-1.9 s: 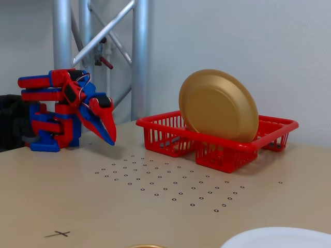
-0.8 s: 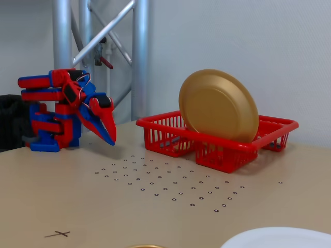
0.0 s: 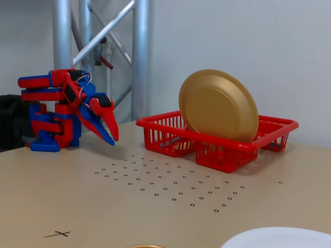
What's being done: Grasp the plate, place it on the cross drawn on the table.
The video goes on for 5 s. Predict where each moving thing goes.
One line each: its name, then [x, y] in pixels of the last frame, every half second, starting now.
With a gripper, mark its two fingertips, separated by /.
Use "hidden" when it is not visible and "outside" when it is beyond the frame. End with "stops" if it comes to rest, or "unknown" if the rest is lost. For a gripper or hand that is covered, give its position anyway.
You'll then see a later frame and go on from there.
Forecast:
gold plate: [219, 110] [219, 110] [219, 110] [219, 110] [219, 110] [219, 110] [219, 111] [220, 110] [221, 106] [224, 86] [228, 75]
gripper: [118, 145]/[116, 145] [126, 134]/[124, 133] [149, 92]/[158, 78] [172, 95]/[183, 81] [192, 109]/[206, 96] [200, 113]/[209, 106] [200, 113]/[201, 112] [200, 112]/[200, 112] [205, 108]/[205, 108] [216, 86]/[216, 85] [222, 71]/[222, 71]

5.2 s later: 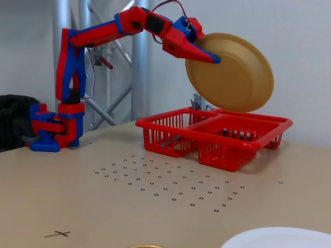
gold plate: [230, 73] [216, 57] [161, 43] [100, 88] [64, 158] [64, 190] [74, 210] [100, 225] stops
gripper: [219, 69]/[219, 69] [196, 61]/[196, 61] [140, 47]/[140, 47] [79, 85]/[79, 85] [47, 141]/[46, 141] [42, 175]/[41, 175] [39, 195]/[28, 194] [45, 170]/[32, 166] [122, 99]/[122, 99] [136, 108]/[136, 108] [128, 133]/[128, 133]

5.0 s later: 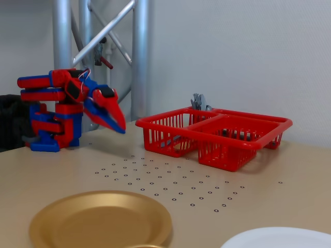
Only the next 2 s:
gripper: [128, 133]/[128, 133] [119, 144]/[119, 144] stops

